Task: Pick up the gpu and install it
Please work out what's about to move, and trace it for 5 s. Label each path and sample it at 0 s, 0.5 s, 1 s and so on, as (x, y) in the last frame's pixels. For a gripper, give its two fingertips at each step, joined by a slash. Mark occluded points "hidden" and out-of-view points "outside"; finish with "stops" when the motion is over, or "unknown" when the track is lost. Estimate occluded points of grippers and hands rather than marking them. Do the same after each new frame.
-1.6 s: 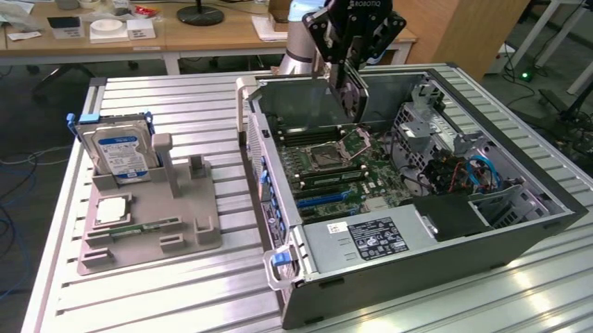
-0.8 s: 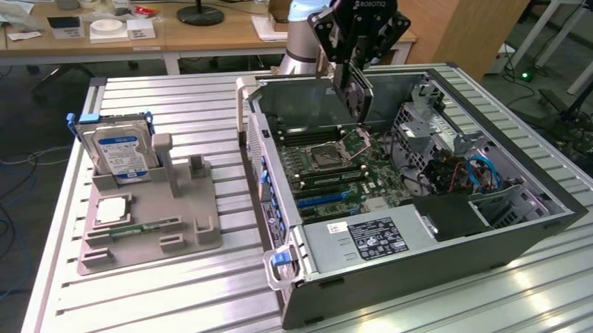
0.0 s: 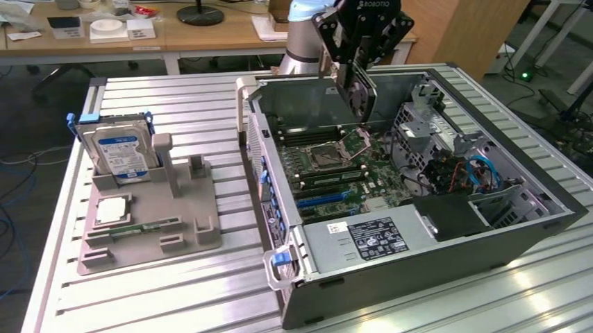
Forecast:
graphics card: (353, 84) (355, 84) (358, 83) (361, 83) (363, 82) (366, 82) (369, 81) (372, 81) (374, 80) stops
gripper: (354, 83)/(343, 84) (356, 83)/(346, 84) (359, 83)/(348, 84) (361, 83)/(351, 84) (364, 82)/(354, 83) (367, 82)/(357, 83) (370, 82)/(359, 83) (373, 82)/(362, 83) (376, 82)/(365, 83) (379, 82)/(368, 83) (381, 81)/(371, 82)

